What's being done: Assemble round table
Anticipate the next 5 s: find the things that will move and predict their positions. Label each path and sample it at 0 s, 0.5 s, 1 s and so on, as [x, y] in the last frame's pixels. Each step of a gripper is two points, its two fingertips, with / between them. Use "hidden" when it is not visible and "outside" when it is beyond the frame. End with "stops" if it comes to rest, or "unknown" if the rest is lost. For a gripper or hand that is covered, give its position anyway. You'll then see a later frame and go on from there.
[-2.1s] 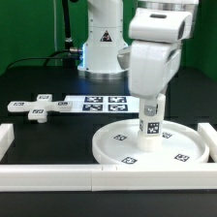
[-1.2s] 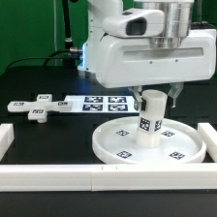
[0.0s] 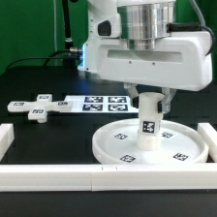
gripper: [140, 108]/[161, 111] [139, 107]/[163, 112] [135, 108]/[171, 111] [136, 109]/[174, 105] [137, 110]/[172, 102] [141, 112]/[162, 100] [145, 114]/[154, 100] [152, 116]/[145, 102] [155, 116]/[140, 102] [151, 113]/[143, 104] [145, 113]/[146, 104]

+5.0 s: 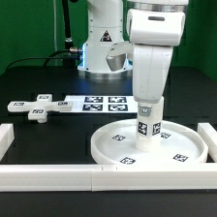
gripper: [145, 113]/[146, 104] [142, 112]/[150, 104] [140, 110]/[157, 105] [139, 108]/[161, 105] [141, 107]/[165, 107] [142, 106]/[166, 108] [123, 79]/[160, 79] [117, 76]/[154, 75] [86, 76]/[120, 74] [75, 77]/[108, 74] [45, 79]/[75, 76]

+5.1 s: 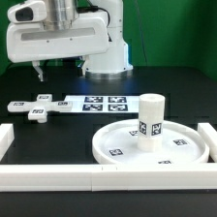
white cross-shaped table base: [41, 107] [41, 107] [41, 107] [41, 107] [41, 107] [41, 107] [41, 107] [41, 107] [43, 105] [46, 103] [66, 92]
gripper: [46, 79]/[76, 76] [38, 84]/[68, 80] [37, 84]/[67, 79] [29, 93]/[57, 88] [27, 99]/[53, 92] [28, 102]/[53, 94] [27, 106]/[52, 98] [27, 108]/[52, 100] [28, 111]/[52, 102] [32, 110]/[48, 104] [54, 97]/[72, 91]

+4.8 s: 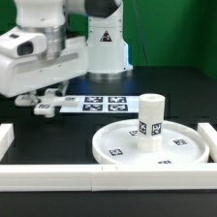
white cross-shaped table base: [47, 102] [70, 84] [95, 74] [137, 71] [143, 72] [149, 74] [154, 77] [156, 81] [155, 79] [154, 80] [153, 84]
gripper: [36, 107]/[54, 101] [64, 75]/[86, 69] [64, 78]/[87, 72] [120, 72]/[147, 67] [130, 75]/[156, 71] [139, 76]/[164, 72] [144, 79]/[167, 74] [144, 83]/[167, 78] [144, 80]/[167, 76] [143, 81]/[166, 77] [141, 86]/[164, 81]

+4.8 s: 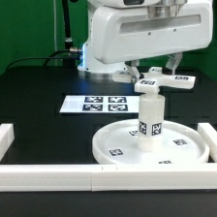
white cross-shaped table base: [153, 81] [153, 87] [152, 91] [152, 91] [154, 91] [154, 91] [154, 91] [155, 91] [154, 91] [152, 92] [152, 92]
gripper: [141, 84]/[164, 79] [141, 90]/[164, 85] [141, 93]/[163, 88] [141, 93]/[163, 88] [141, 92]/[167, 89] [141, 90]/[168, 92] [143, 89]/[167, 94] [148, 89]/[162, 95] [152, 88]/[162, 97] [154, 71]/[171, 77] [147, 73]/[180, 77]

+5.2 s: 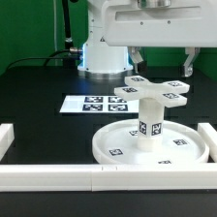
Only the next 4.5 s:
gripper: [145, 72]/[182, 74] [142, 75]/[182, 73] [140, 78]/[175, 71] [143, 83]/[165, 74] [145, 94]/[154, 82] [147, 94]/[155, 82] [146, 93]/[155, 81] [149, 94]/[155, 82] [141, 95]/[153, 83] [146, 95]/[155, 86]

